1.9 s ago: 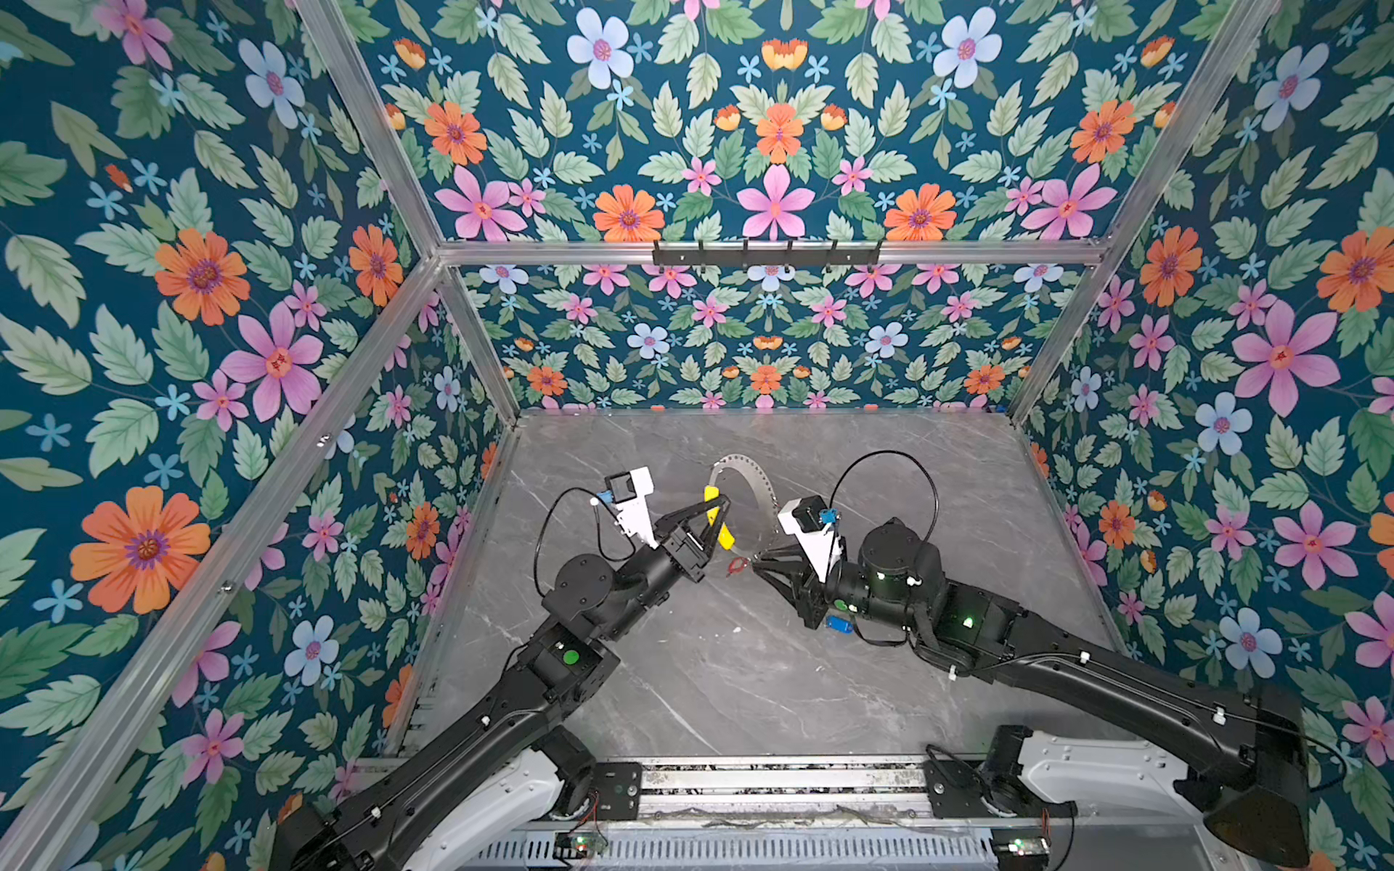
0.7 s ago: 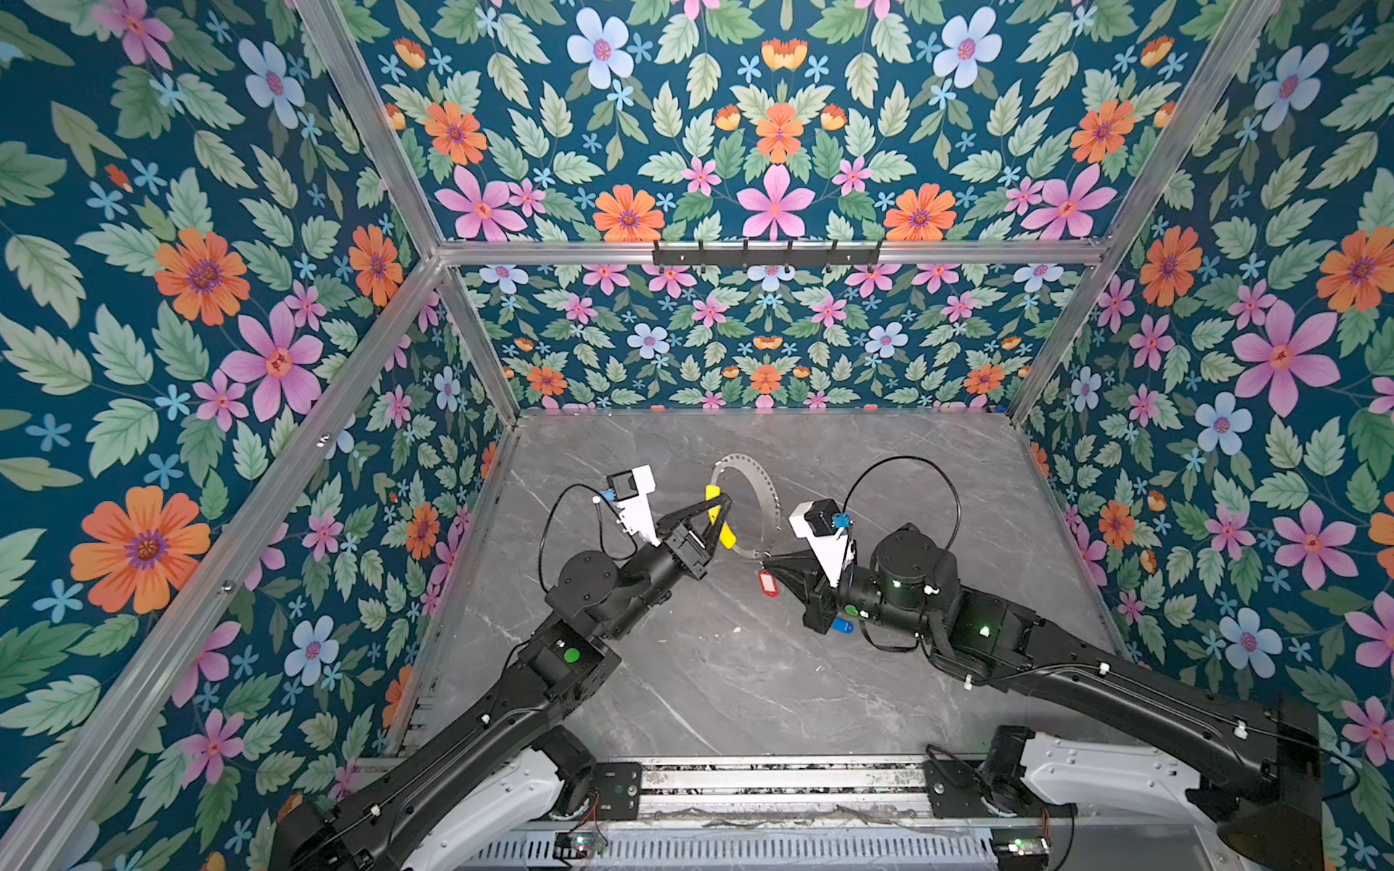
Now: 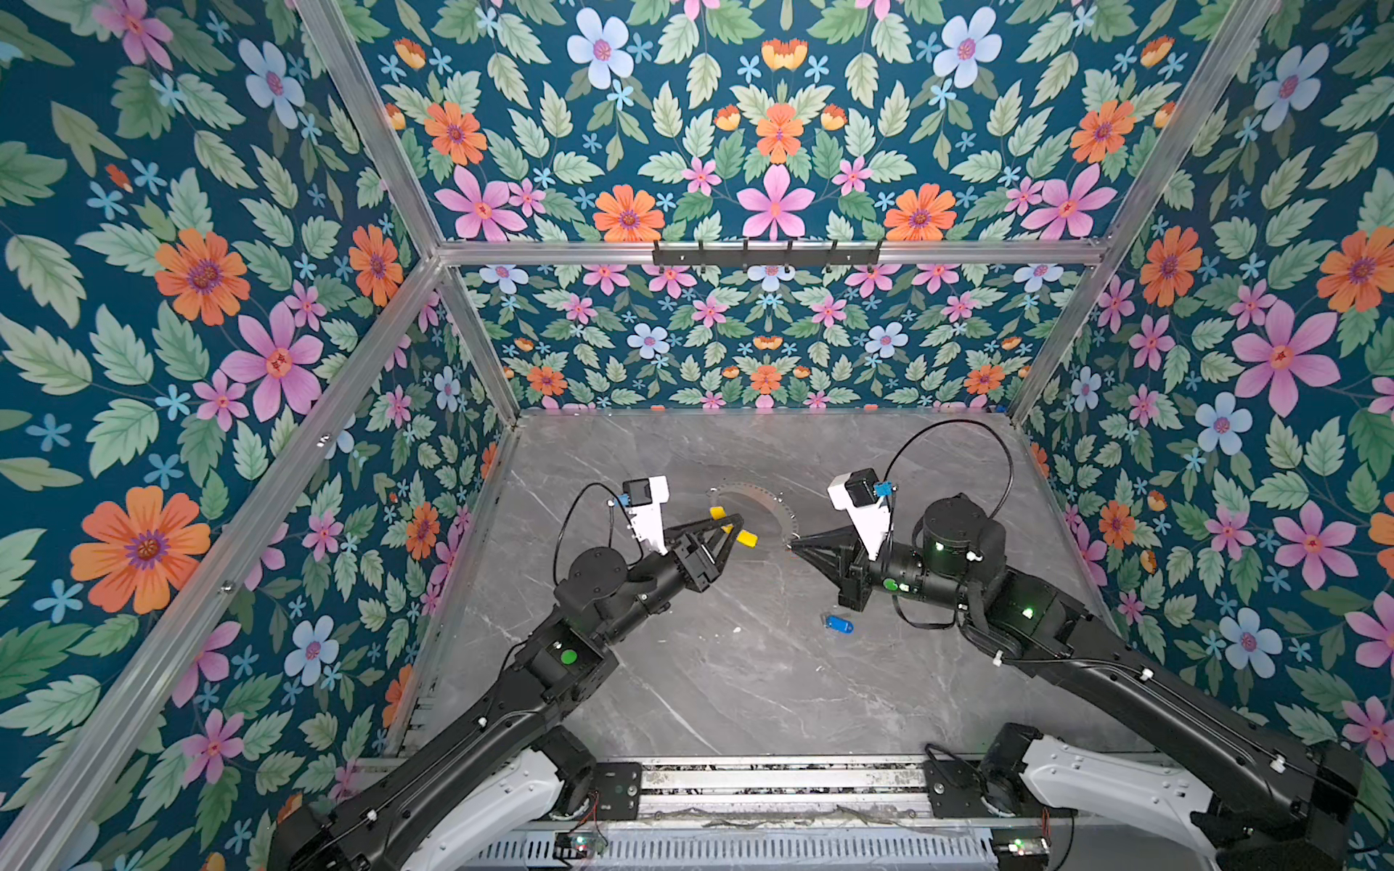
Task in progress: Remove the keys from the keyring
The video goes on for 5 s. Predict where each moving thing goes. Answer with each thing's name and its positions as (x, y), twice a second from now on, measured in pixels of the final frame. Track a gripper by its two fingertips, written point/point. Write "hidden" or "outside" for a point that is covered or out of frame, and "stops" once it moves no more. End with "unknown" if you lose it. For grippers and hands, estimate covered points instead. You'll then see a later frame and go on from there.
large metal keyring with yellow sleeve: (754, 518) (839, 608) (788, 560) (790, 589) (797, 584) (794, 597) (788, 630) (781, 630) (780, 620) (781, 608) (777, 600)
key with red tag: (795, 557) (808, 581) (804, 584) (796, 592) (802, 592) (800, 596) (793, 599) (786, 596) (781, 587) (781, 581) (778, 576)
robot's left gripper: (728, 518)/(741, 519) (715, 542)/(731, 543) (763, 544)/(766, 550) (784, 564)/(785, 575) (790, 574)/(790, 580) (778, 569)/(779, 580) (787, 572)/(787, 579) (789, 573)/(789, 575) (787, 567)/(787, 571) (779, 558)/(779, 563) (780, 554)/(780, 554)
robot's right gripper: (794, 544)/(794, 544) (812, 549)/(813, 549) (804, 566)/(804, 566) (801, 576)/(801, 575) (797, 577)/(797, 576) (802, 577)/(802, 577) (793, 579)/(793, 579) (790, 574)/(790, 573) (787, 567)/(787, 567) (784, 560)/(784, 559) (780, 556)/(780, 556)

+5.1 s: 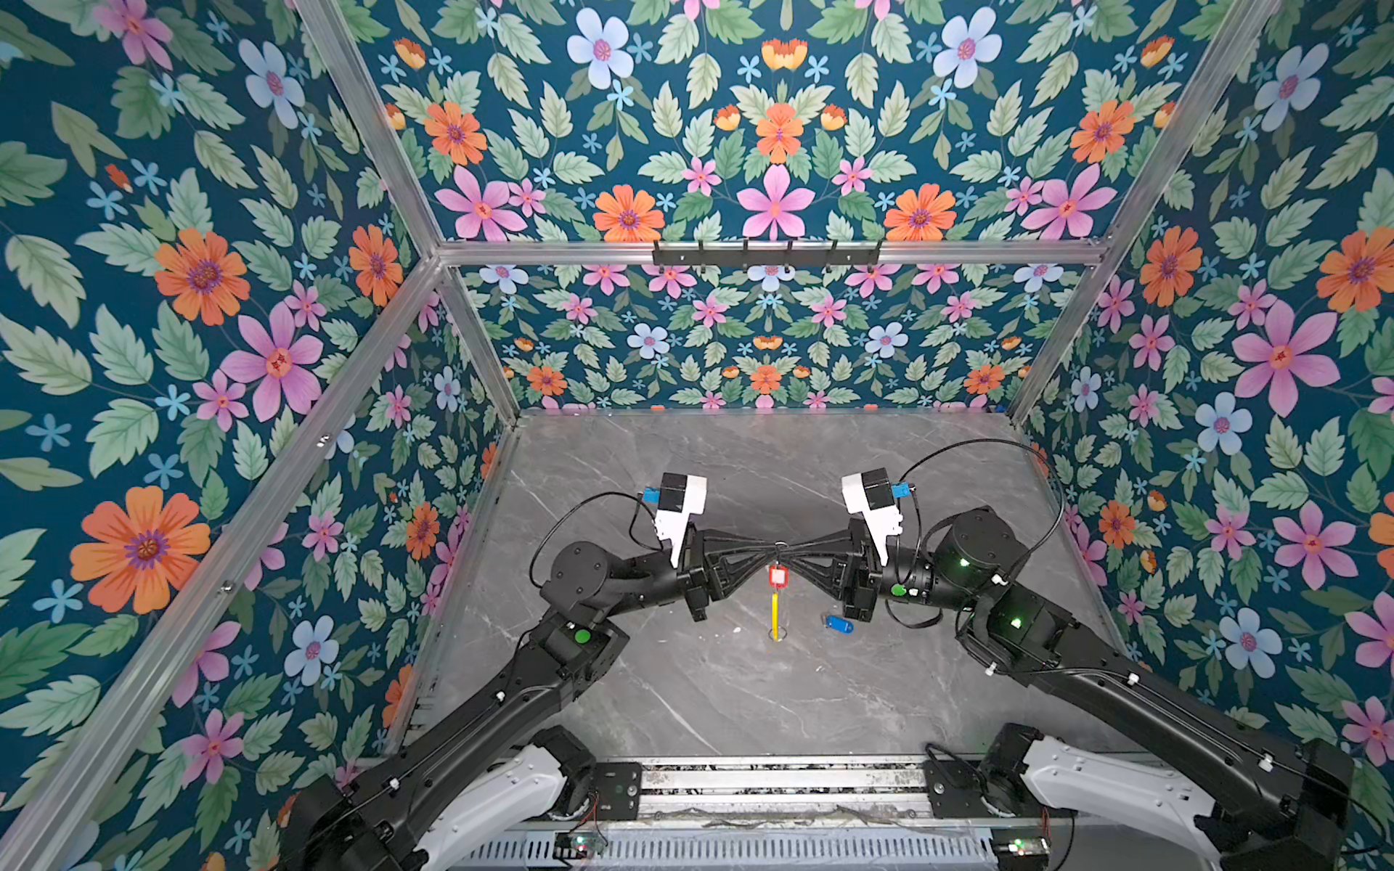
large metal keyring with yellow sleeve: (775, 599) (782, 594) (780, 608) (769, 631) (780, 627) (778, 627) (769, 631) (761, 623) stops
key with red tag: (778, 575) (775, 571) (773, 584) (771, 597) (775, 601) (778, 603) (781, 612) (785, 611) (790, 599) (773, 597) (757, 594)
robot's left gripper: (779, 552)/(779, 552) (775, 546)/(775, 546) (772, 559)/(772, 559) (773, 578)/(773, 578) (775, 584)/(775, 584) (775, 583)/(775, 583) (773, 581)/(773, 581) (768, 577)/(768, 578) stops
robot's right gripper: (780, 555)/(780, 554) (812, 573)/(819, 547) (791, 592)/(799, 567) (778, 619)/(782, 588) (766, 617)/(771, 590) (767, 610)/(769, 593) (776, 607)/(776, 606) (778, 604)/(778, 603) (786, 586)/(786, 585) (786, 585)/(786, 584) (790, 604)/(791, 600)

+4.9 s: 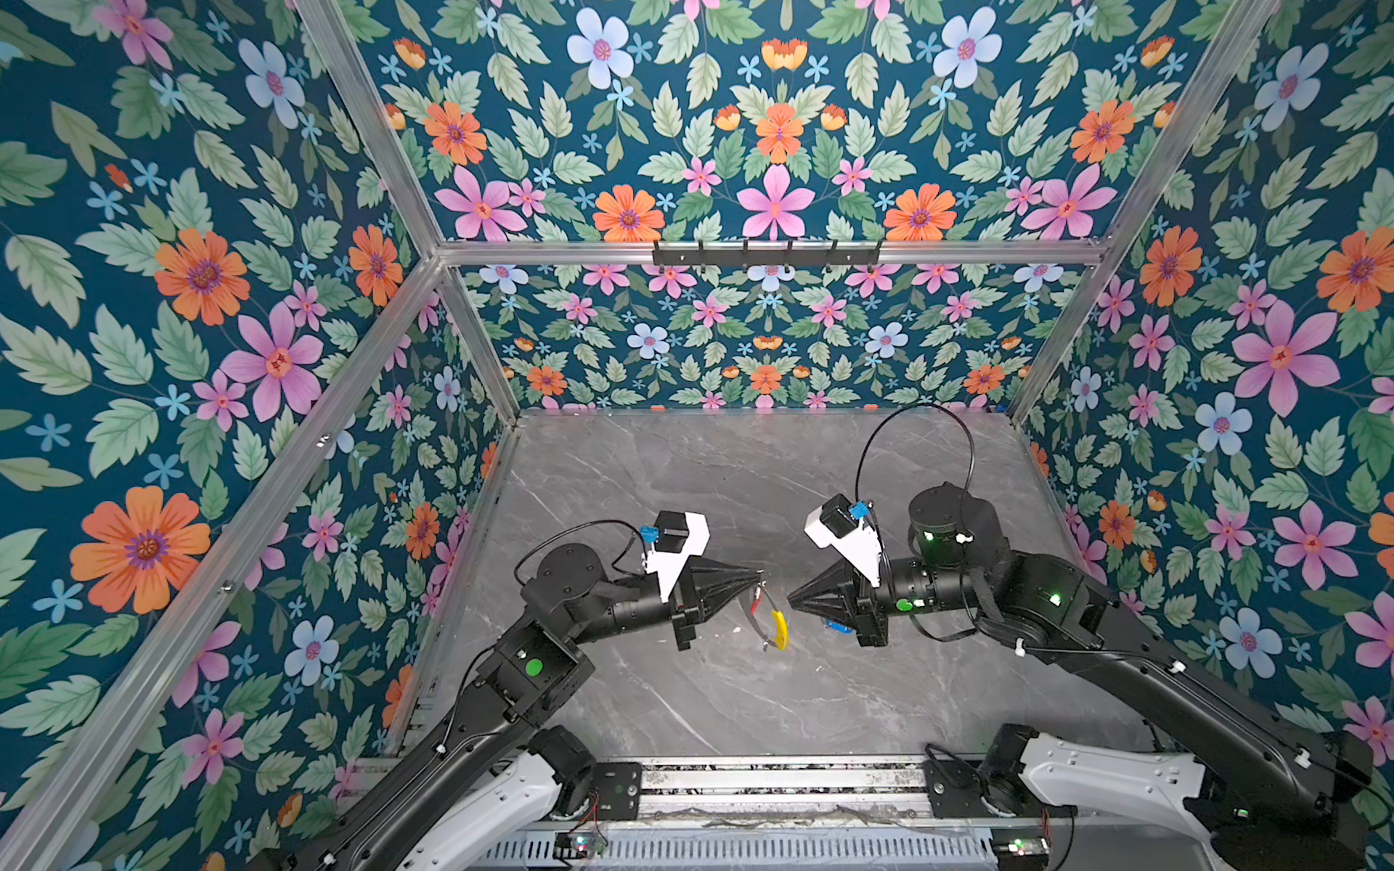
large metal keyring with yellow sleeve: (764, 618) (762, 621) (738, 568) (749, 588) (759, 607) (766, 625) (760, 635) (756, 643) (754, 630) (761, 633) (771, 640)
key with red tag: (756, 597) (762, 586) (738, 540) (747, 559) (756, 577) (763, 593) (769, 597) (774, 601) (780, 599) (788, 600) (788, 610)
robot's left gripper: (760, 577)/(760, 577) (752, 559)/(752, 559) (735, 519)/(735, 519) (733, 519)/(733, 519) (759, 561)/(759, 561) (763, 572)/(763, 572) (770, 582)/(770, 582) (772, 583)/(772, 583) (770, 580)/(770, 580) (772, 586)/(772, 586) (769, 592)/(769, 592)
robot's right gripper: (791, 603)/(791, 601) (781, 604)/(789, 582) (783, 577)/(796, 557) (783, 570)/(806, 543) (787, 584)/(804, 555) (788, 593)/(804, 564) (776, 627)/(782, 597) (764, 613)/(765, 602) (773, 612)/(773, 610) (784, 606)/(784, 604) (786, 627)/(786, 626)

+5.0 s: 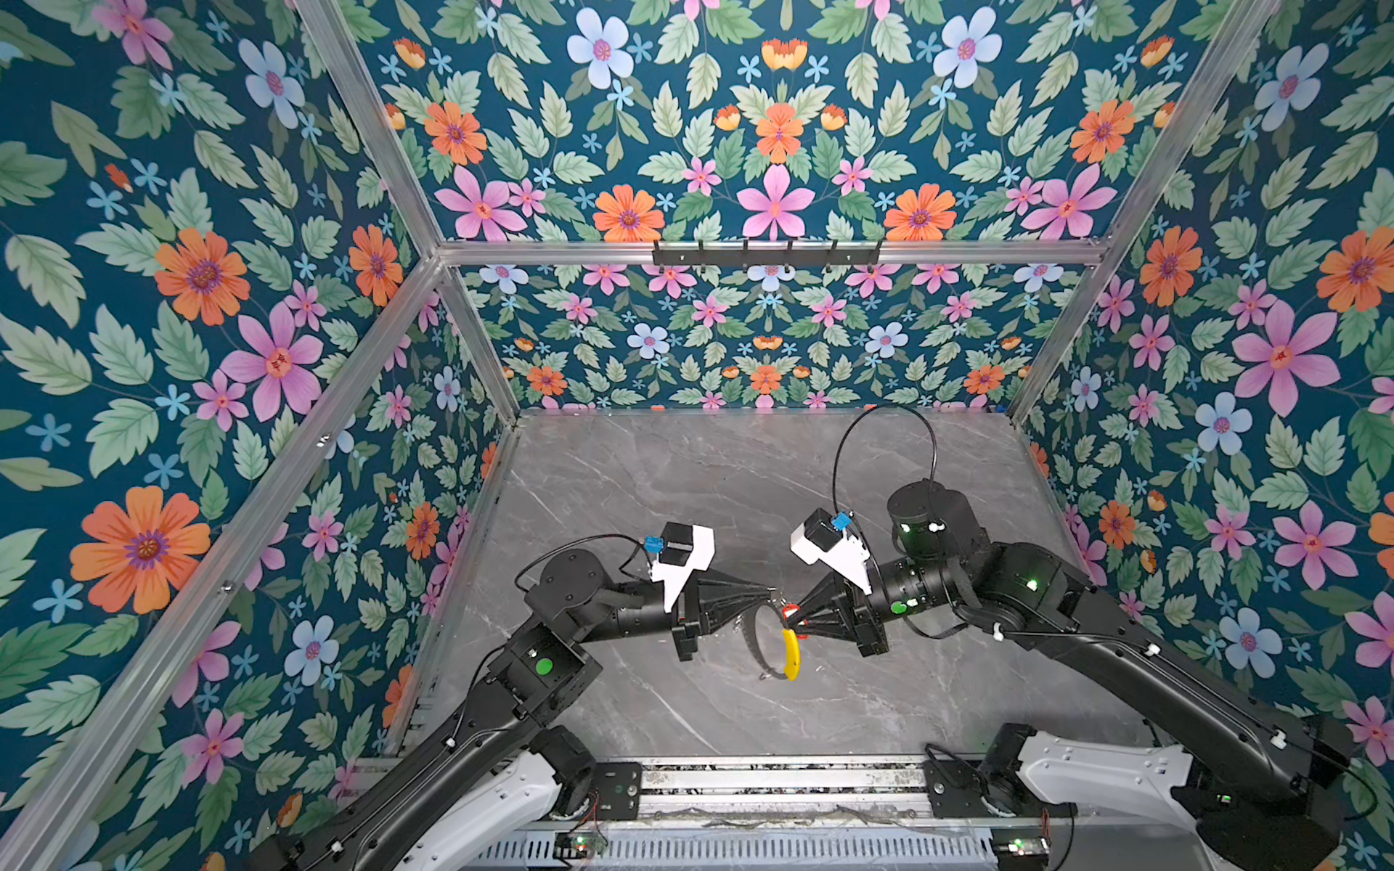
large metal keyring with yellow sleeve: (771, 640) (777, 636) (777, 637) (770, 644) (762, 651) (758, 658) (759, 664) (760, 671) (779, 636) (776, 629) (778, 623)
robot's left gripper: (769, 592)/(769, 592) (773, 595)/(773, 595) (777, 603)/(777, 604) (781, 614)/(781, 614) (777, 613)/(777, 613) (769, 597)/(769, 597) (766, 606)/(766, 606) (763, 608)/(763, 608) (762, 602)/(762, 602) (762, 587)/(761, 601) (782, 558)/(786, 581)
robot's right gripper: (786, 627)/(786, 626) (795, 604)/(795, 603) (795, 599)/(795, 598) (795, 607)/(795, 606) (785, 622)/(785, 621) (770, 619)/(770, 614) (800, 615)/(806, 583) (780, 605)/(780, 582) (772, 608)/(772, 601) (780, 597)/(780, 597) (803, 584)/(804, 583)

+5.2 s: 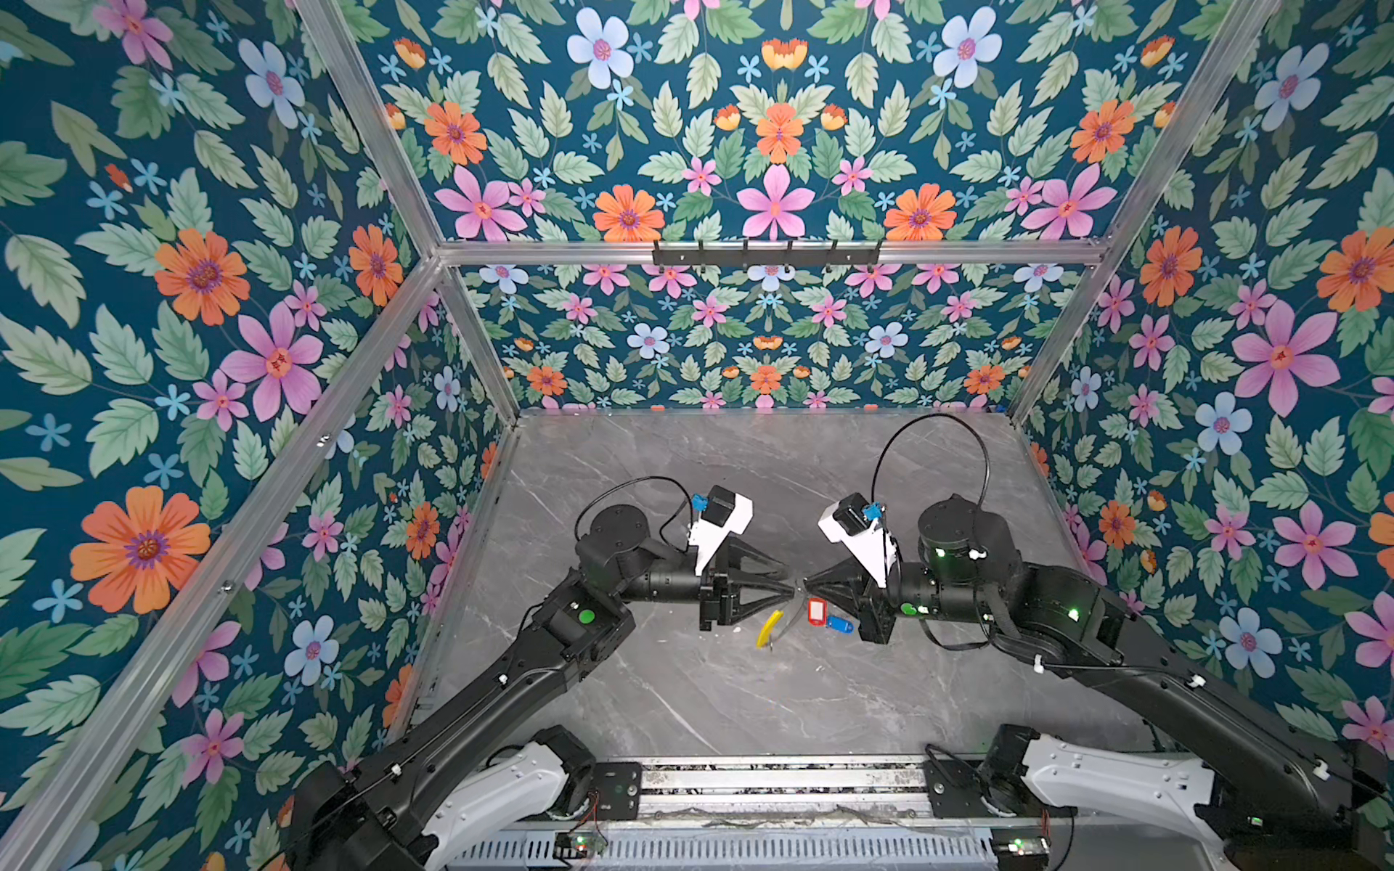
large metal keyring with yellow sleeve: (780, 621) (793, 627) (786, 642) (791, 647) (783, 648) (771, 642) stops
key with red tag: (817, 610) (808, 610) (808, 618) (802, 618) (786, 623) stops
robot's left gripper: (791, 573)/(792, 592) (791, 582)/(792, 599) (794, 592)/(794, 602) (794, 595)/(794, 595) (786, 597)/(786, 597) (779, 598)/(779, 598) (767, 585)/(767, 585) (763, 585)/(763, 585) (762, 582)/(762, 583) (762, 582)/(762, 582) (762, 570)/(761, 588)
robot's right gripper: (808, 586)/(808, 585) (803, 595)/(803, 595) (801, 596)/(801, 596) (799, 590)/(799, 590) (809, 604)/(819, 578) (803, 613)/(808, 583) (780, 598)/(784, 573) (773, 587)/(774, 572) (771, 588)/(772, 579) (771, 583)/(771, 583) (785, 590)/(785, 589)

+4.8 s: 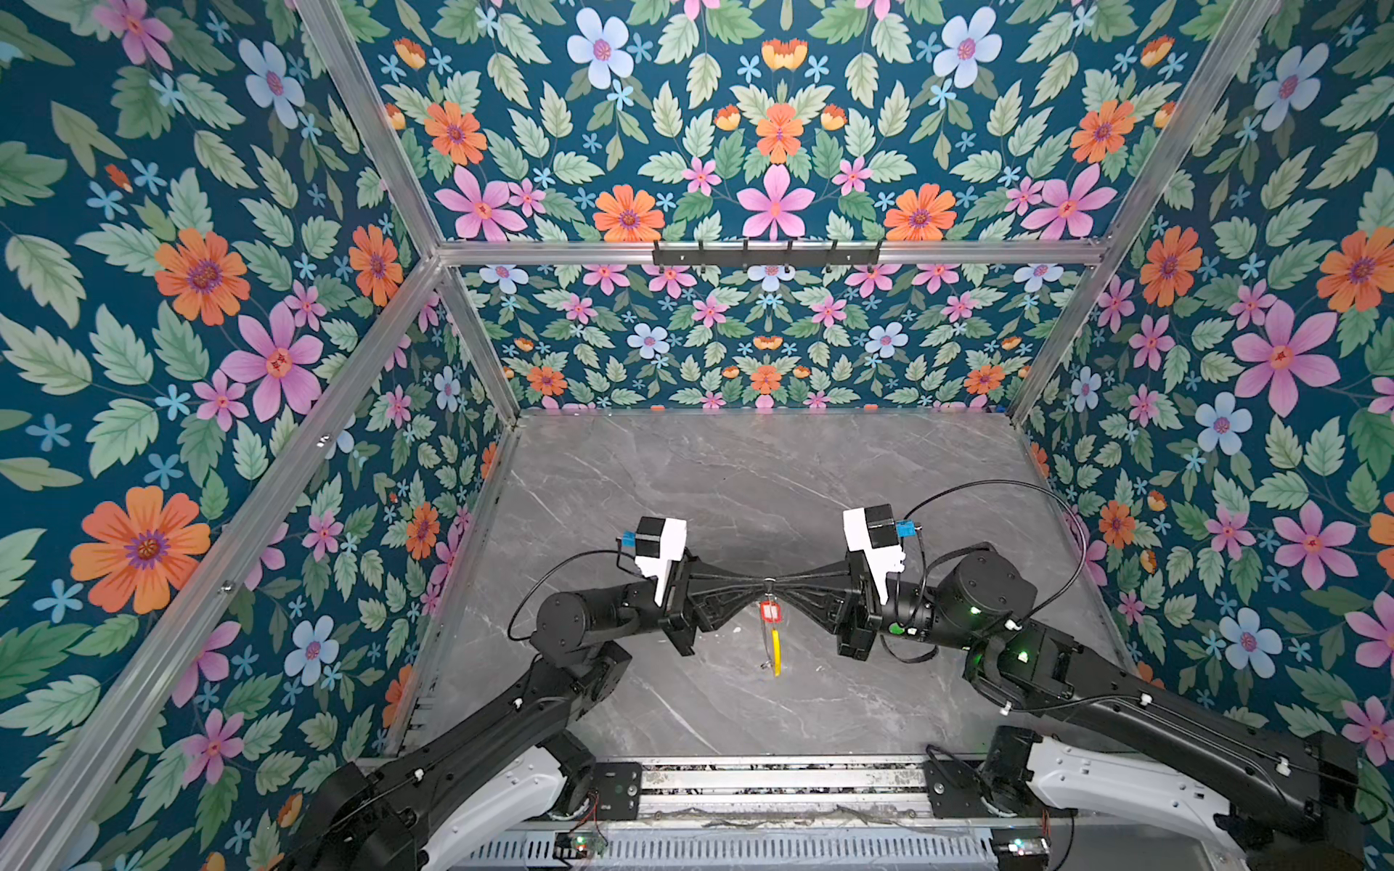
key with red tag: (769, 610) (790, 621) (804, 627) (798, 618) (792, 618) (786, 617) (784, 613) (781, 617) (771, 618) (784, 612) (775, 608)
robot's left gripper: (763, 583)/(763, 583) (774, 563)/(773, 585) (792, 589)/(789, 606) (794, 601)/(793, 603) (786, 600)/(786, 600) (778, 594)/(778, 594) (774, 592)/(774, 592) stops
robot's right gripper: (774, 586)/(774, 585) (798, 599)/(798, 598) (802, 605)/(802, 604) (798, 590)/(798, 589) (799, 598)/(803, 582) (798, 619)/(802, 592) (788, 625)/(789, 605) (786, 618)/(786, 617) (778, 619)/(778, 619) (795, 625)/(796, 599) (773, 599)/(776, 573)

